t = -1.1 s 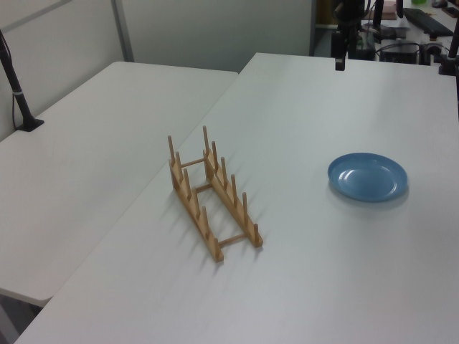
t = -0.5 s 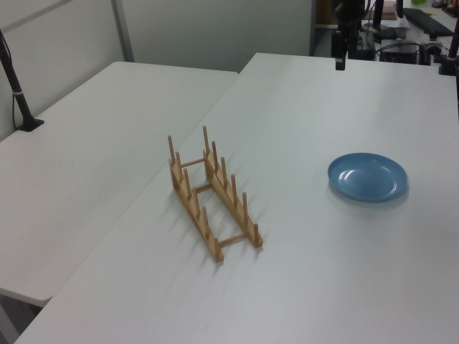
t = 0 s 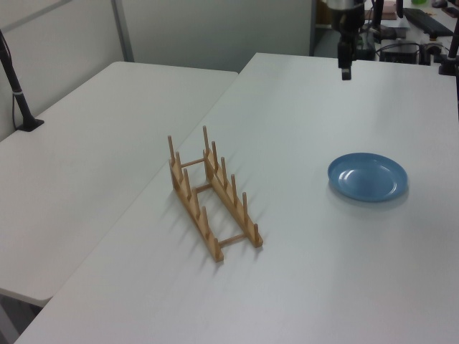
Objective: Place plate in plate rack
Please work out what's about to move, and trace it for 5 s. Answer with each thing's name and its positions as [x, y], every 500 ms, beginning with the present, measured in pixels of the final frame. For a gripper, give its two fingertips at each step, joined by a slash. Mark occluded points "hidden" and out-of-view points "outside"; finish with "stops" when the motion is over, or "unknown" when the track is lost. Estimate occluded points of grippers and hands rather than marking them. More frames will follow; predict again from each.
blue plate: [368, 177] [368, 177] [368, 177] [368, 177] [366, 176] [351, 156] [329, 124] [277, 112] [233, 106] [214, 125] [210, 139]
gripper: [352, 62]/[347, 79] [353, 100]/[363, 115] [355, 142]/[362, 151] [355, 153]/[360, 158] [356, 156]/[358, 159] [341, 139]/[341, 140] [323, 100]/[323, 101] [289, 82]/[289, 83] [255, 75]/[254, 75] [242, 99]/[241, 100] [236, 106]/[235, 107]

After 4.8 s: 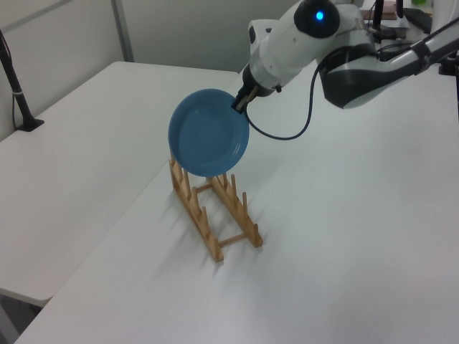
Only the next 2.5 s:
blue plate: [209, 133] [214, 153] [214, 159] [212, 163] stops
gripper: [237, 102]/[236, 104] [235, 113]/[232, 117] [244, 98]/[226, 124] [257, 86]/[236, 109] [295, 57]/[282, 77] [342, 39]/[333, 52]

